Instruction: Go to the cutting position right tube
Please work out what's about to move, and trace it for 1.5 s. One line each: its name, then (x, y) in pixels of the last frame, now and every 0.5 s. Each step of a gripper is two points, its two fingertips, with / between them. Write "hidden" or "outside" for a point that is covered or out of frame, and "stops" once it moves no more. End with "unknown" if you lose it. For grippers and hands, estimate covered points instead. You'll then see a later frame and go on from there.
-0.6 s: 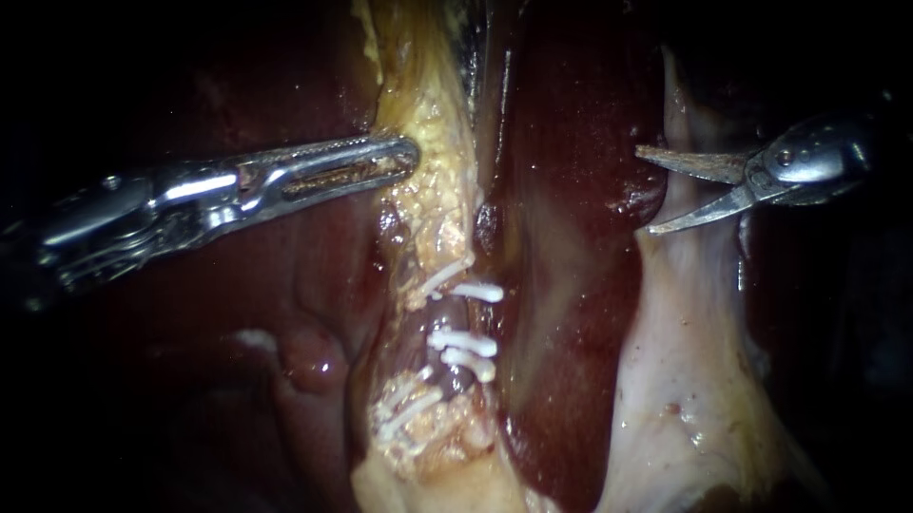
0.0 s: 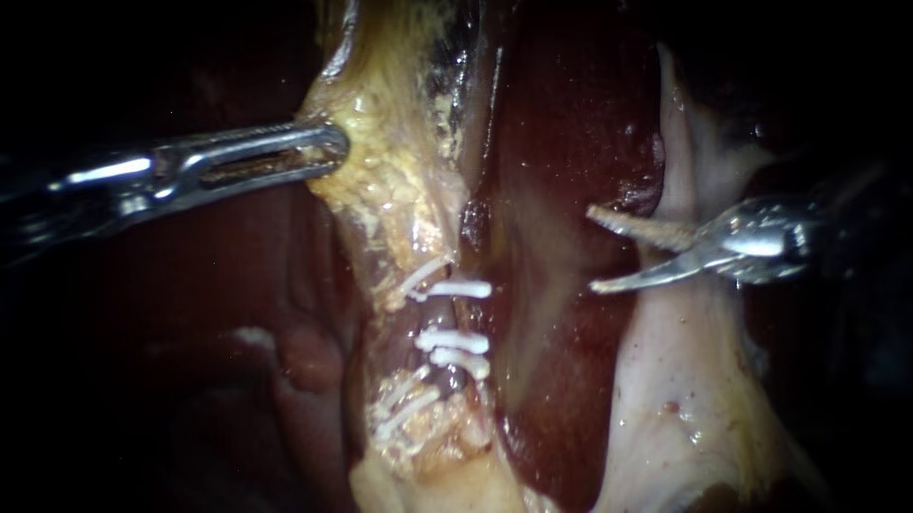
yellowish gallbladder with clipped tubes: (402, 168) (375, 161) stops
left gripper: (344, 135)/(344, 152) (277, 117)/(277, 137) (270, 118)/(270, 137) (268, 121)/(268, 140)
right gripper: (588, 212)/(592, 288) (486, 313)/(484, 372) (453, 303)/(451, 355) (425, 304)/(424, 354)

